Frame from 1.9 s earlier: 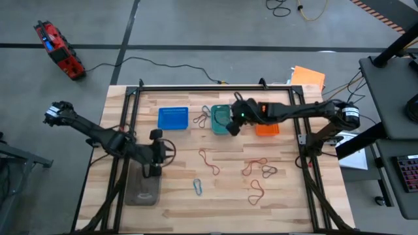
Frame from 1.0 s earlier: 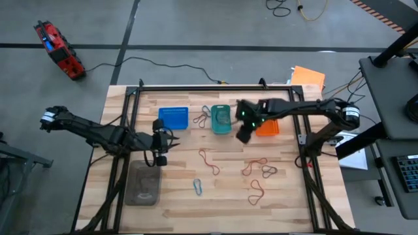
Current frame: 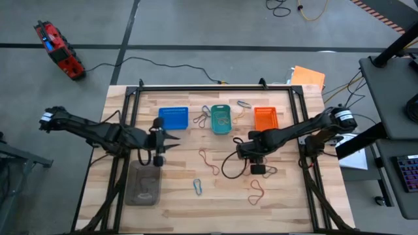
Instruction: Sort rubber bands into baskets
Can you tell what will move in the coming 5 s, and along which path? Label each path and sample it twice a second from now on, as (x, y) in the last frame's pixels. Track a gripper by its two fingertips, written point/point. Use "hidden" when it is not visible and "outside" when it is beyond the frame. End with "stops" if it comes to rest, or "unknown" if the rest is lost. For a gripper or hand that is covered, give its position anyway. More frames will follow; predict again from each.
robot's right gripper: (251, 159)/(251, 154) (250, 167)/(249, 160) (254, 167)/(253, 161) (252, 165)/(252, 162) (250, 163)/(250, 163) (236, 162)/(236, 162) (233, 130)/(233, 130) (260, 110)/(260, 109) (270, 110)/(270, 110) stops

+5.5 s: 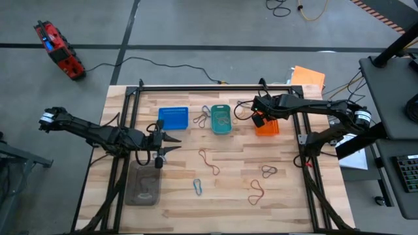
robot's left gripper: (181, 142)/(181, 146) (181, 142)/(181, 146) (181, 143)/(181, 146) (181, 142)/(181, 146) (180, 138)/(181, 142) (180, 138)/(181, 142) (181, 138)/(181, 142) (184, 141)/(184, 144) (185, 142)/(186, 145) (185, 146)/(186, 149) (167, 145)/(169, 148)
robot's right gripper: (268, 113)/(268, 113) (266, 112)/(270, 110) (247, 110)/(251, 106) (229, 119)/(231, 115) (228, 120)/(230, 117) (224, 122)/(225, 119) (221, 128)/(221, 126) (220, 132)/(220, 130) (219, 131)/(219, 129) (220, 134)/(220, 132) (221, 134)/(221, 132)

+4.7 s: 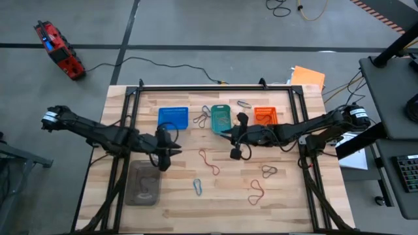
robot's left gripper: (181, 148)/(181, 151) (166, 143)/(168, 146) (164, 140)/(166, 142) (164, 143)/(166, 145) (163, 146)/(166, 148) (159, 155)/(160, 157) (160, 153)/(161, 156) (182, 157)/(183, 159) (180, 147)/(181, 151) (182, 148)/(182, 152) (187, 154)/(186, 158)
robot's right gripper: (221, 134)/(221, 132) (221, 134)/(221, 132) (221, 134)/(221, 132) (221, 135)/(222, 133) (222, 135)/(222, 133) (221, 134)/(222, 132) (221, 135)/(222, 133) (221, 135)/(222, 133) (232, 142)/(233, 141) (240, 164)/(240, 162) (256, 152)/(257, 150)

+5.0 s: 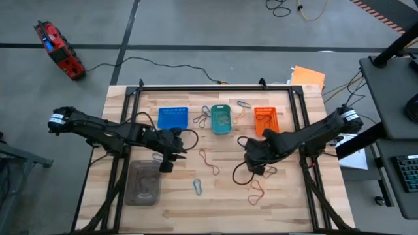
red rubber band: (209, 163) (209, 163) (209, 163) (209, 163) (209, 163) (209, 163) (210, 161) (214, 149) (207, 146) stops
robot's left gripper: (187, 154)/(186, 158) (188, 154)/(187, 158) (196, 157)/(195, 161) (202, 158)/(200, 164) (206, 158)/(204, 164) (208, 158)/(205, 162) (206, 162)/(206, 162) (213, 148)/(213, 148) (210, 140)/(210, 140) (209, 141)/(209, 141) (211, 144)/(211, 144)
robot's right gripper: (256, 152)/(257, 150) (231, 143)/(231, 141) (234, 138)/(234, 136) (240, 137)/(240, 135) (236, 137)/(236, 135) (234, 138)/(234, 136) (233, 138)/(234, 136) (221, 142)/(222, 140) (209, 142)/(210, 138) (212, 146)/(213, 137) (209, 147)/(210, 139)

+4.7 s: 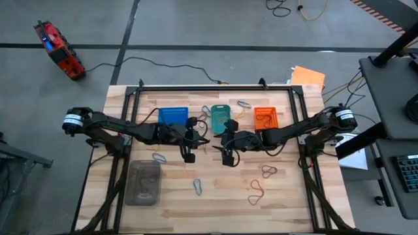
red rubber band: (206, 146) (208, 148) (210, 148) (218, 150) hidden (261, 117) (267, 119) (266, 121) stops
robot's left gripper: (209, 142)/(209, 142) (211, 145)/(211, 145) (210, 142)/(210, 143) (208, 139)/(208, 146) (200, 137)/(200, 143) (197, 137)/(197, 142) (195, 136)/(195, 141) (187, 138)/(187, 143) (183, 139)/(184, 144) (175, 146)/(175, 150) (165, 143)/(168, 147)
robot's right gripper: (213, 146)/(214, 137) (208, 146)/(209, 140) (209, 143)/(209, 143) (218, 135)/(218, 135) (244, 111)/(244, 111) (263, 100)/(263, 100) (269, 110)/(269, 110) (265, 115)/(265, 115) (262, 118)/(265, 114) (254, 121)/(257, 116) (238, 124)/(240, 119)

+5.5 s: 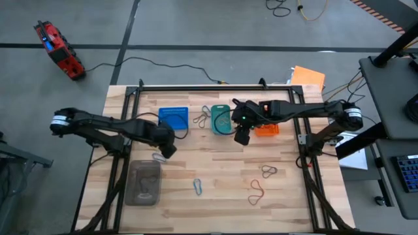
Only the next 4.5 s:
robot's left gripper: (164, 140)/(168, 143) (164, 142)/(167, 145) (161, 142)/(164, 145) (159, 142)/(162, 145) (160, 144)/(161, 148) (163, 147)/(163, 152) (170, 150)/(170, 155) (185, 158)/(184, 163) (194, 174)/(194, 179) (196, 178)/(196, 183)
robot's right gripper: (235, 128)/(237, 122) (235, 128)/(237, 122) (235, 128)/(236, 123) (236, 130)/(237, 124) (236, 130)/(237, 125) (236, 132)/(237, 127) (235, 132)/(237, 127) (235, 141)/(236, 136) (243, 153)/(244, 147) (244, 157)/(245, 151)

